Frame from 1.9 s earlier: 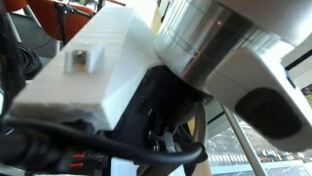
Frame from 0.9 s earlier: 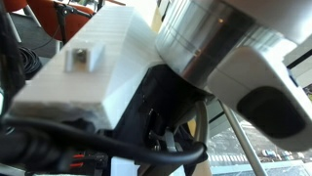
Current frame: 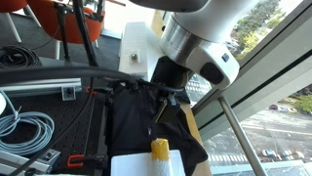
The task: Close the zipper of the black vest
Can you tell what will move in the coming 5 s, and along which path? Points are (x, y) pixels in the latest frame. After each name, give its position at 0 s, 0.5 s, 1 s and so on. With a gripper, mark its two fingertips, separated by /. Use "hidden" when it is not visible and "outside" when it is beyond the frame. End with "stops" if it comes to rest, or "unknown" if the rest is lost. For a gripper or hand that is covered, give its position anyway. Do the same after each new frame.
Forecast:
black vest zipper pull: (150, 132) (150, 132) (150, 132) (150, 132) (150, 132) (150, 132) (150, 132) (150, 132) (149, 127) (148, 117) (147, 106)
gripper: (154, 120)/(152, 93) (154, 122)/(153, 99) (157, 130)/(154, 110) (158, 132)/(154, 114) (158, 134)/(153, 116) (155, 135)/(149, 118) (152, 132)/(149, 123) (152, 129)/(151, 127) (152, 126)/(151, 125) (150, 119)/(150, 117) (148, 105)/(147, 104)

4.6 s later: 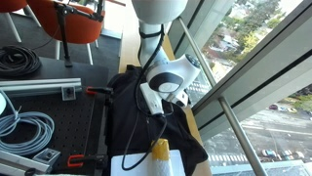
black vest zipper pull: (148, 115) (146, 103) (145, 91) (144, 81) (143, 78) (142, 74) (142, 72) (142, 73) stops
gripper: (150, 116)/(149, 115) (147, 102)/(147, 101) (146, 89)/(146, 88) (143, 79)/(143, 78) (141, 72)/(141, 71) (142, 66)/(141, 66) (142, 63)/(141, 62) (141, 65)/(140, 65) (142, 76)/(141, 75) (149, 85)/(144, 78) (164, 108)/(155, 93)

